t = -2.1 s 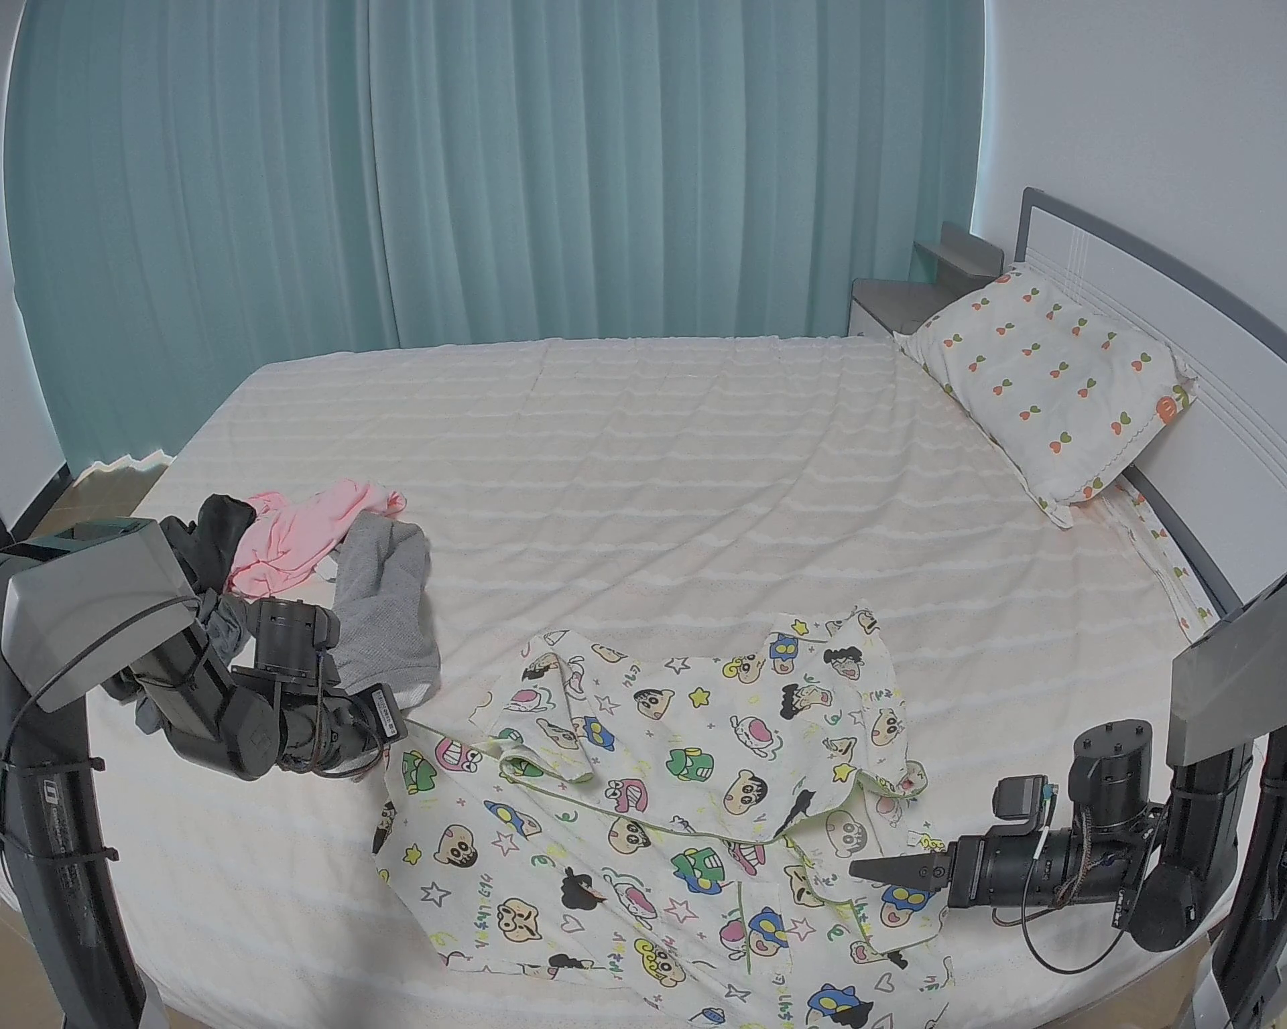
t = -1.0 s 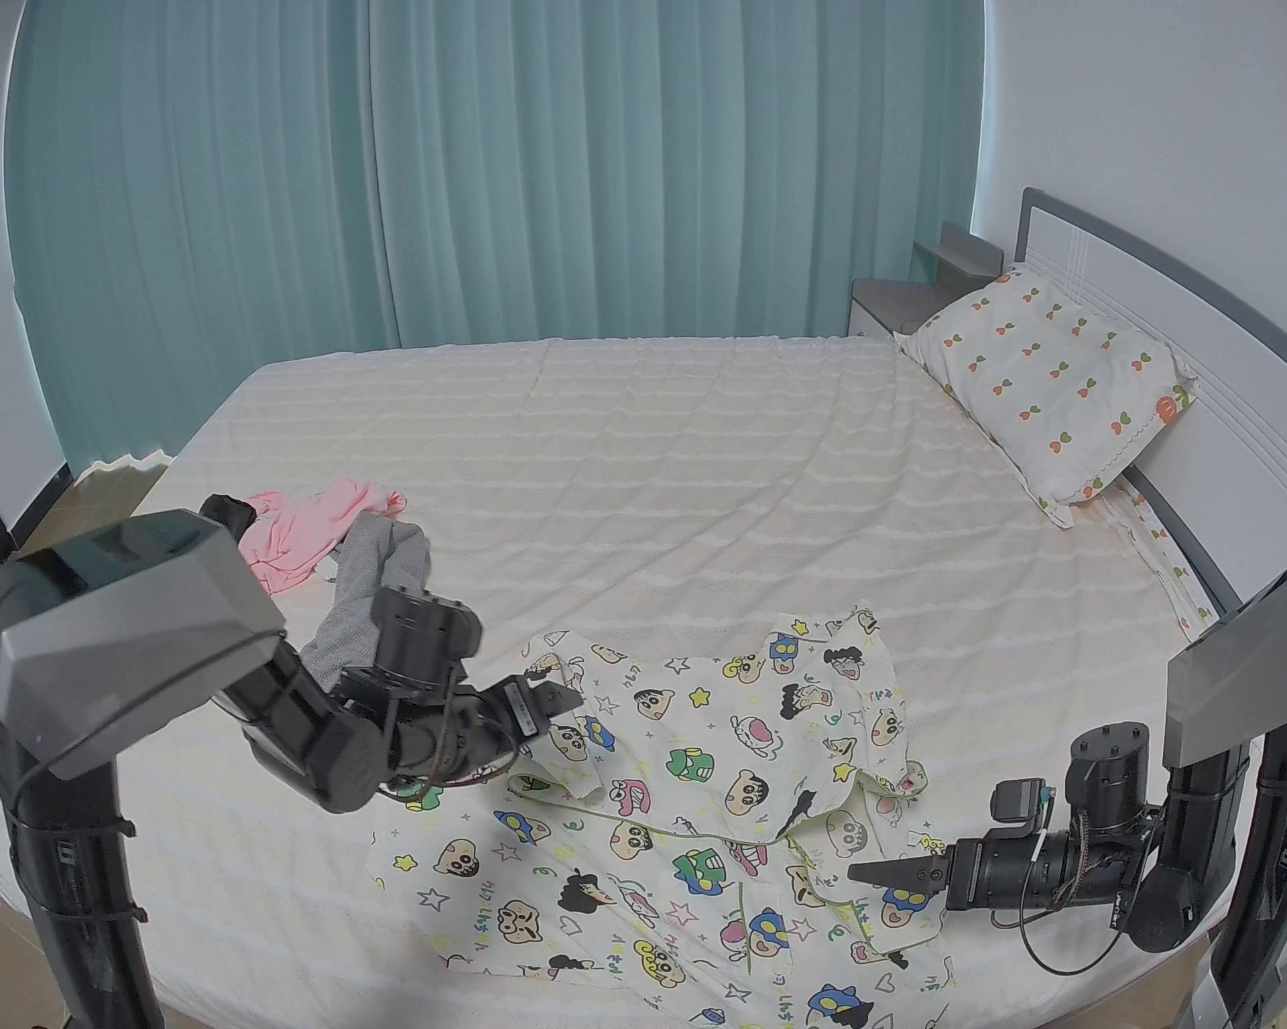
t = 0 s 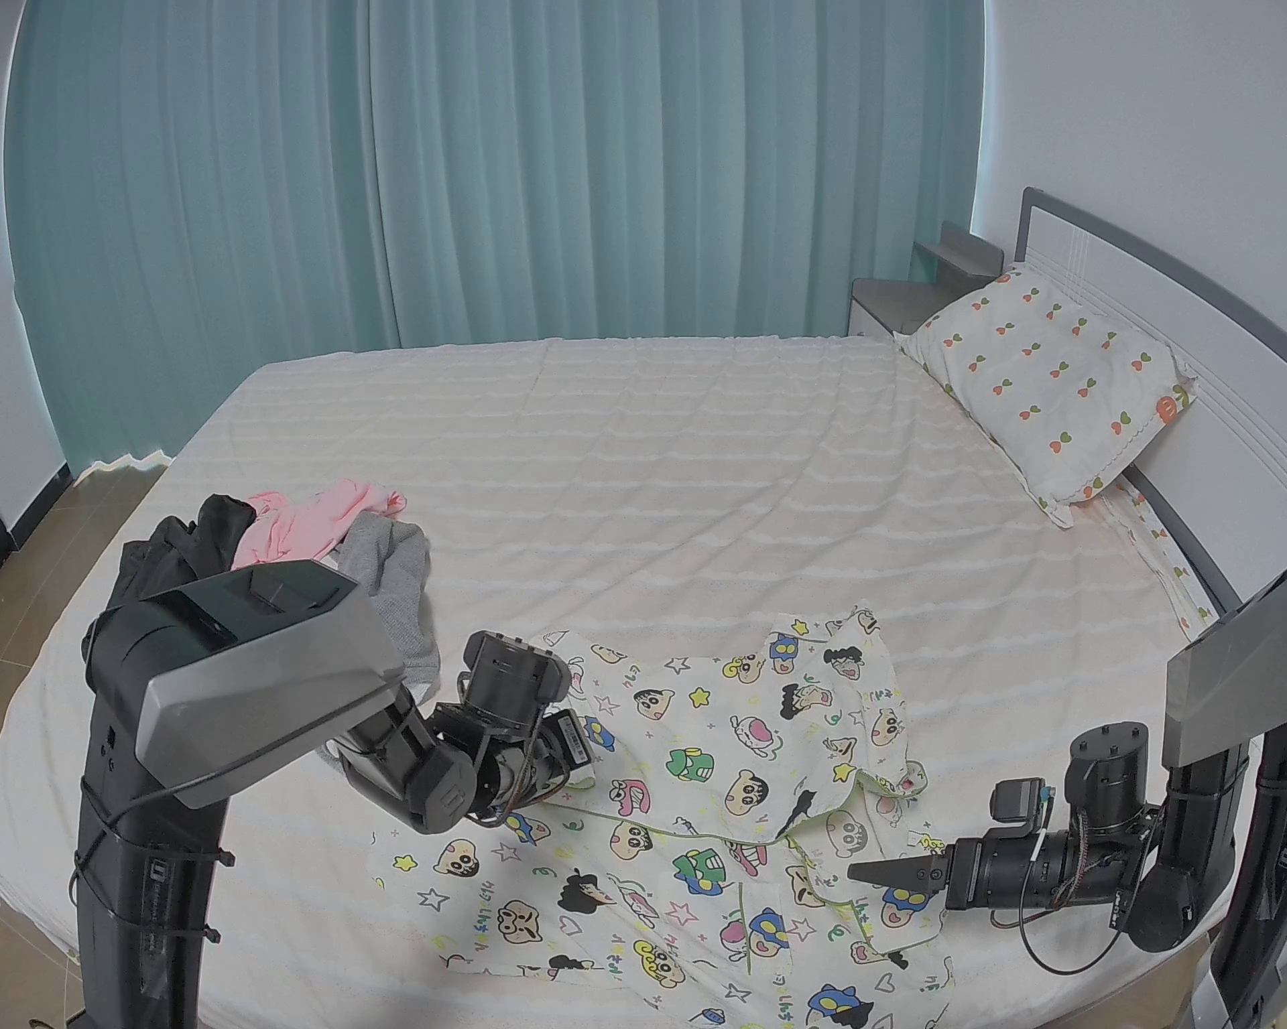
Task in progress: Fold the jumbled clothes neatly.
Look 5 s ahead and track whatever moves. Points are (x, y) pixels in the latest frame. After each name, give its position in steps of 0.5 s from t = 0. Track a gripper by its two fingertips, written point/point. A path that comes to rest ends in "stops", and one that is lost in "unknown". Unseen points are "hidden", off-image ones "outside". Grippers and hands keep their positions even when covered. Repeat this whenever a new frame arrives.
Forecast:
robot's left gripper: (542, 742)/(546, 741) (446, 683)/(450, 681) (405, 668)/(408, 666) (380, 687)/(384, 686) (379, 730)/(382, 728) (362, 734)/(364, 733) (328, 752)/(385, 710) (358, 792)/(401, 736) (377, 821)/(423, 768) (386, 829)/(437, 781) (389, 832)/(440, 788)
robot's right gripper: (853, 868)/(901, 869) (853, 869)/(901, 870) (852, 870)/(901, 871) (852, 871)/(901, 872) (854, 870)/(902, 871) (853, 871)/(901, 872) (856, 868)/(905, 868) (866, 839)/(923, 829) (850, 787)/(903, 799) (864, 794)/(915, 813) (868, 791)/(880, 797)

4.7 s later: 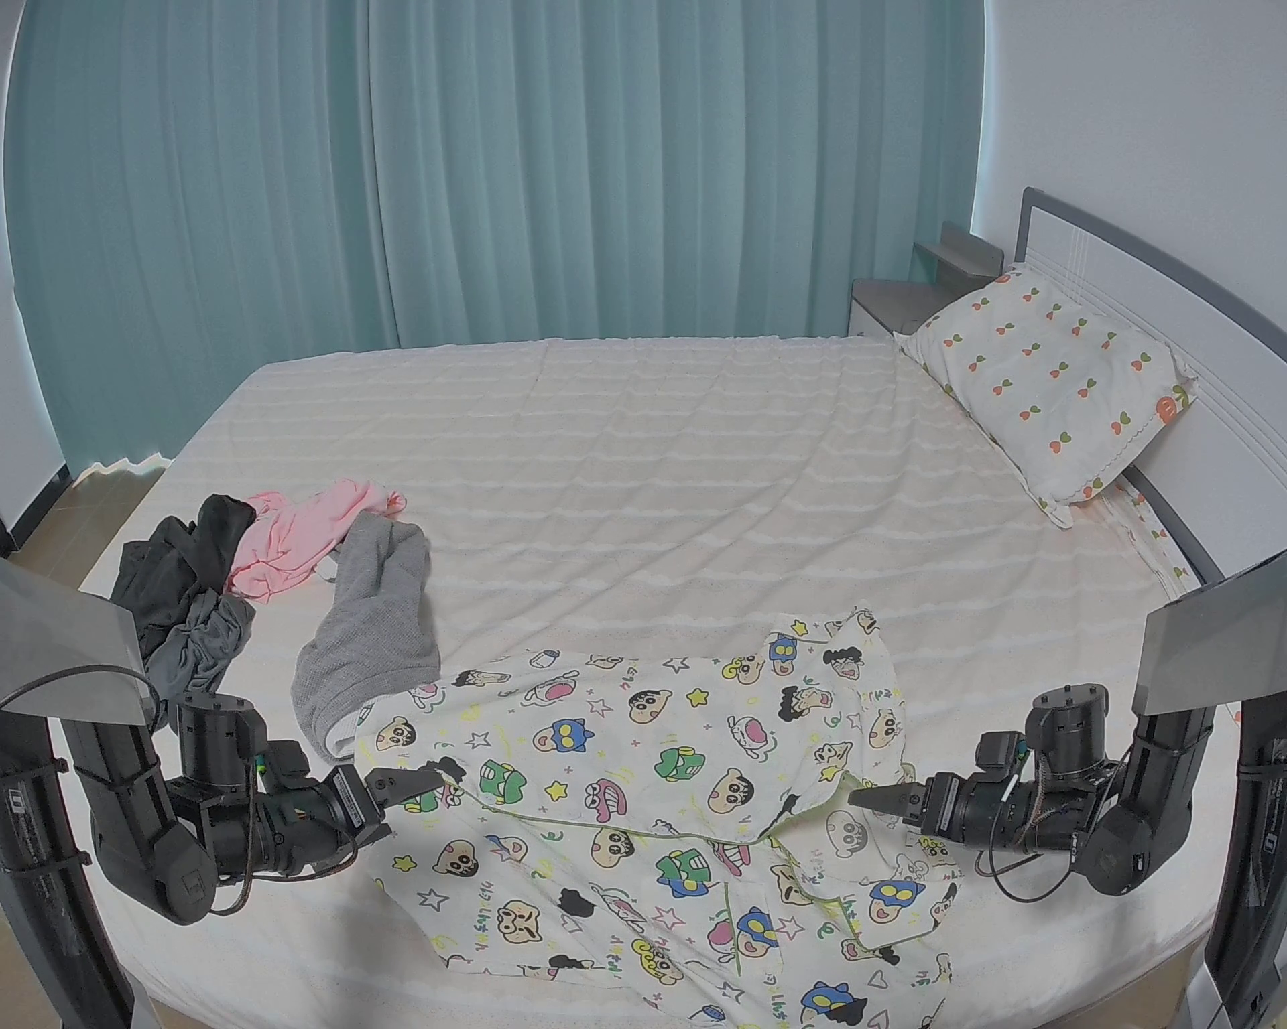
robot's right gripper: (850, 796)/(903, 818) (877, 767)/(880, 768) (873, 733)/(875, 735) (858, 772)/(861, 773) (814, 794)/(817, 795) (783, 765)/(786, 766) (779, 729)/(782, 730) (835, 735)/(838, 736) (843, 751)/(846, 751) (858, 735)/(861, 736) (878, 708)/(881, 710)

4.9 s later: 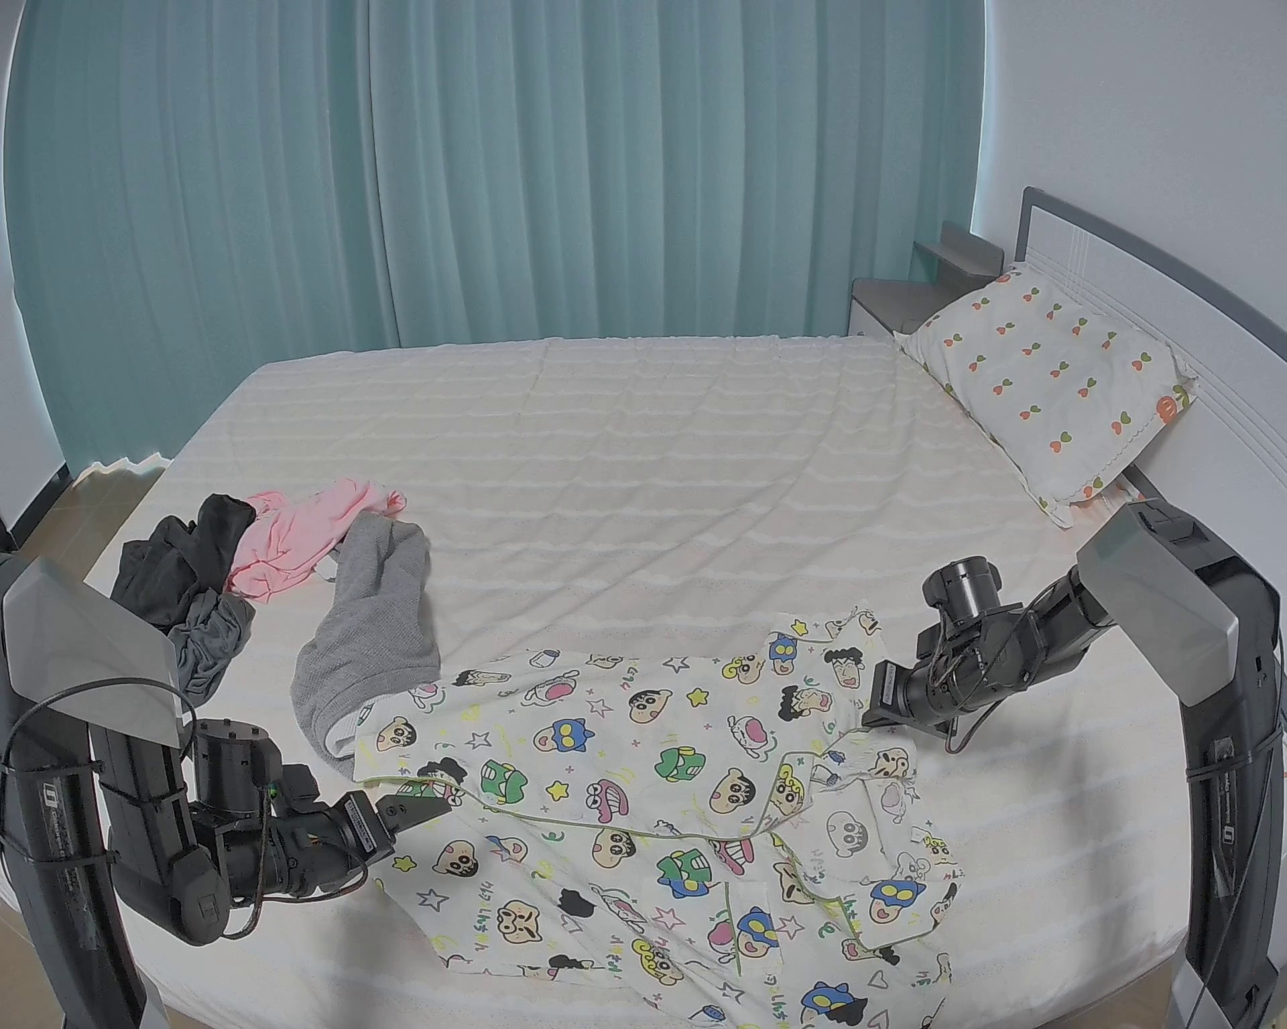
robot's right gripper: (869, 714)/(873, 716) (892, 740)/(955, 757) (911, 746)/(966, 757) (858, 800)/(917, 797) (813, 738)/(874, 742) (810, 719)/(871, 732) (867, 719)/(924, 741) (906, 797)/(965, 792) (880, 795)/(946, 790) (871, 805)/(935, 805) (864, 814)/(928, 812)

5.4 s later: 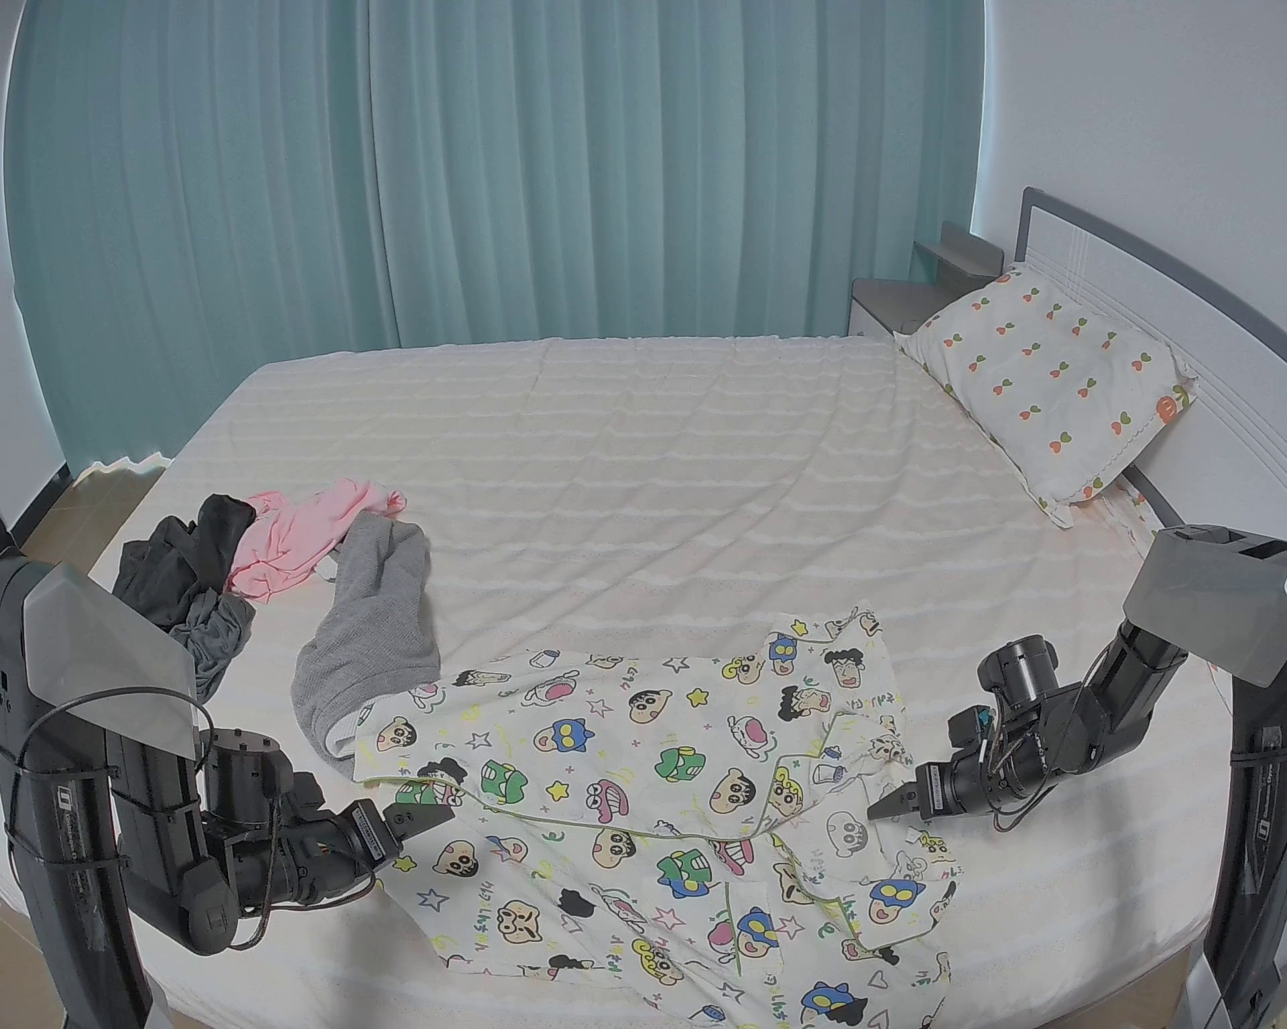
cartoon-print pajama shirt: (664, 826) (664, 826) (680, 822) (704, 820) (716, 819) (724, 814) (724, 803) (724, 792) (688, 788) (656, 794) (642, 825)
robot's left gripper: (391, 853)/(448, 813) (391, 853)/(448, 813) (391, 852)/(448, 812) (393, 853)/(451, 814) (393, 854)/(451, 815) (398, 863)/(463, 831) (414, 868)/(480, 835) (419, 858)/(479, 816) (427, 855)/(488, 814) (424, 845)/(484, 802) (422, 844)/(483, 801)
robot's right gripper: (876, 813)/(917, 811) (898, 812)/(901, 812) (950, 779)/(953, 779) (982, 762)/(985, 762) (1003, 747)/(1012, 747) (942, 749)/(1007, 747) (891, 726)/(955, 742) (881, 734)/(946, 749) (872, 737)/(938, 751) (860, 724)/(924, 742) (843, 682)/(906, 702)

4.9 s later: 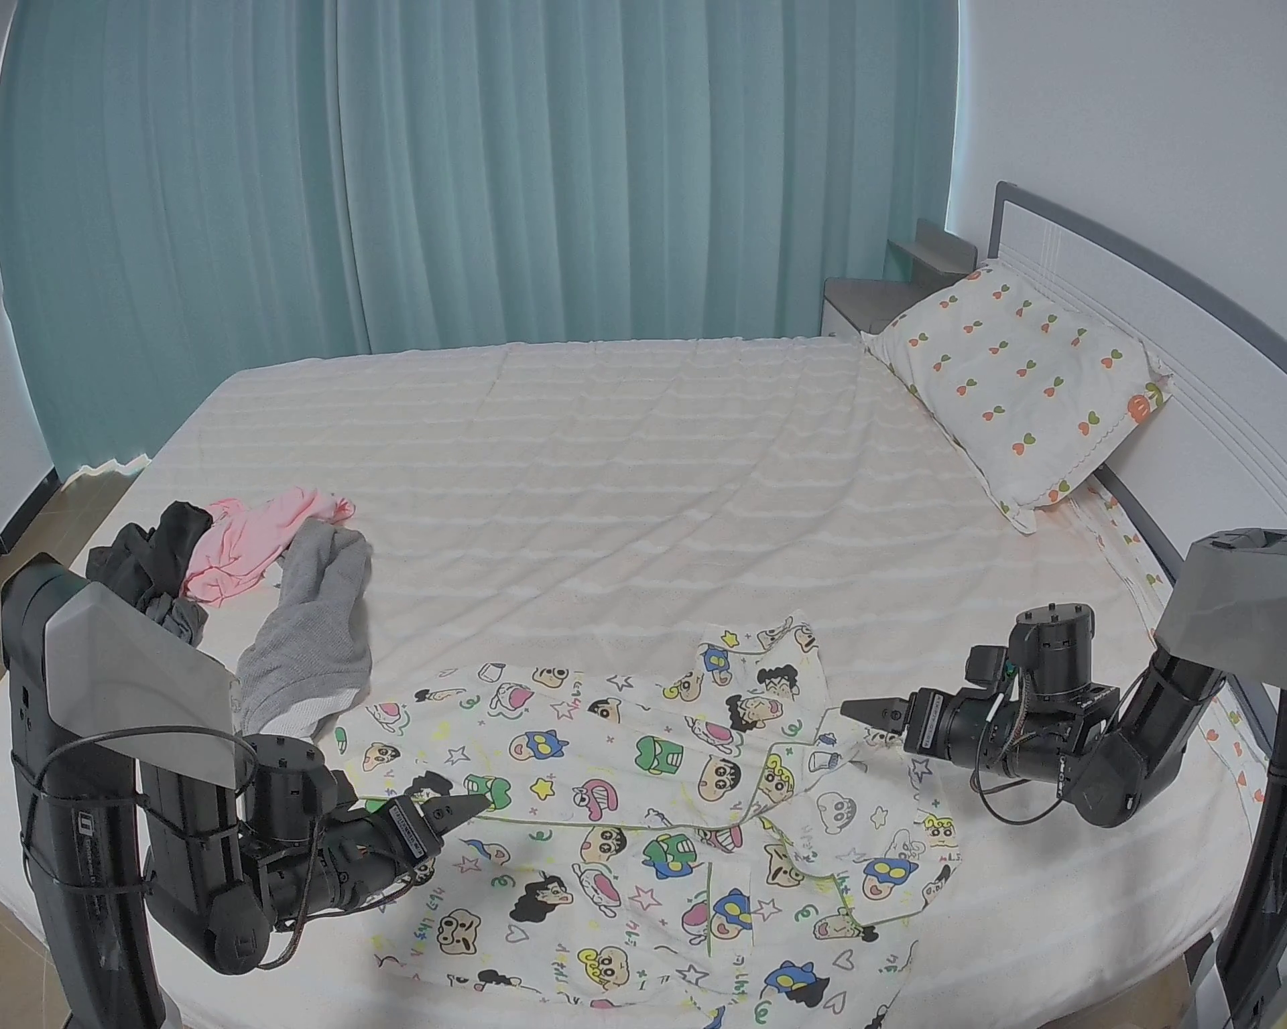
cartoon-print pajama shirt: (643, 824) (636, 831) (633, 833) (633, 831) (633, 830) (637, 818) (640, 816) (640, 818) (640, 795) (640, 774) (648, 760)
robot's right gripper: (847, 696)/(910, 715) (808, 636)/(872, 661) (775, 629)/(839, 655) (758, 639)/(822, 663) (797, 640)/(800, 641) (834, 571)/(837, 573) (846, 585)/(849, 586) (824, 566)/(882, 599) (830, 638)/(894, 669) (801, 680)/(868, 708) (796, 707)/(864, 732)

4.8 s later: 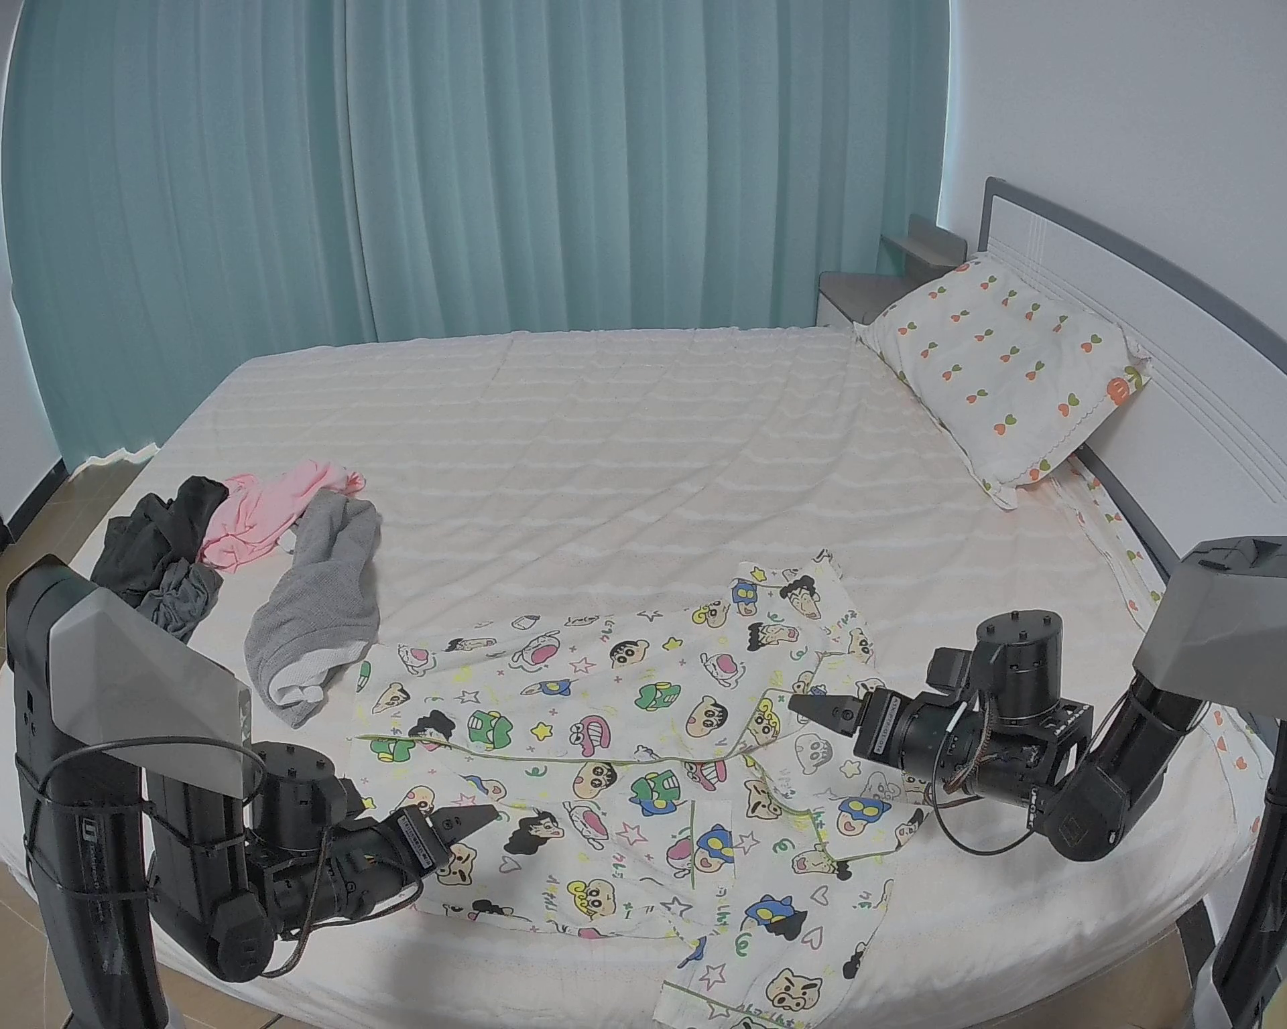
cartoon-print pajama shirt: (640, 762) (662, 758) (686, 766) (682, 734) stops
robot's left gripper: (428, 853)/(491, 812) (427, 854)/(491, 813) (423, 861)/(488, 821) (403, 849)/(472, 814) (407, 811)/(473, 773) (401, 818)/(469, 784) (408, 807)/(472, 779) (433, 786)/(436, 784) (455, 765)/(458, 764) (486, 770)/(518, 763) (454, 769)/(533, 752)
robot's right gripper: (795, 702)/(863, 728) (798, 715)/(866, 739) (797, 737)/(865, 759) (792, 750)/(860, 770) (789, 751)/(858, 771) (811, 723)/(867, 752) (860, 704)/(897, 734) stops

